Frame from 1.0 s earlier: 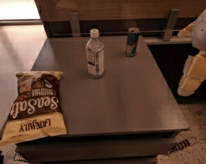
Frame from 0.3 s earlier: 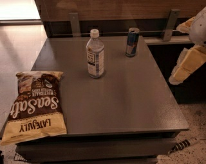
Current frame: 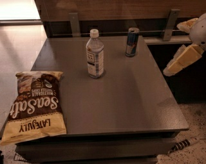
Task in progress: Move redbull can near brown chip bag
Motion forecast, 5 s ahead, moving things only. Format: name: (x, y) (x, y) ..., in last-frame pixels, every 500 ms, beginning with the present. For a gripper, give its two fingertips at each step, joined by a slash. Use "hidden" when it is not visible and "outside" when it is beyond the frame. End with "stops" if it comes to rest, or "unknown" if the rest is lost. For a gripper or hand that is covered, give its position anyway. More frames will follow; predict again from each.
blue and silver Red Bull can: (132, 42) (132, 42) (132, 42) (132, 42) (132, 42) (132, 42) (132, 42) (131, 42) (130, 43) (131, 41) (135, 38)
robot gripper: (166, 73)/(178, 26) (151, 58)/(169, 21) (143, 51)/(163, 21) (141, 51)/(161, 23) (136, 49)/(156, 26) (130, 50)/(149, 30) (127, 46)/(141, 33) (126, 42)/(136, 36) (125, 43)/(135, 37) (126, 41)/(135, 34) (129, 38)/(140, 32)

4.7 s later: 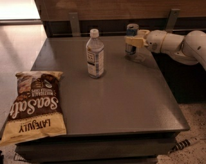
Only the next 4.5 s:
blue and silver Red Bull can: (132, 39) (137, 37) (141, 41) (137, 52) (124, 64) (108, 75) (97, 80) (90, 85) (89, 89) (88, 91)
robot gripper: (127, 39)/(136, 33) (131, 37)/(142, 31) (134, 40)/(146, 34) (129, 51)/(142, 44) (116, 65)/(129, 57) (100, 77)/(113, 67) (89, 83)/(102, 72) (81, 89)/(94, 76) (80, 93)/(91, 79) (79, 95)/(89, 81)

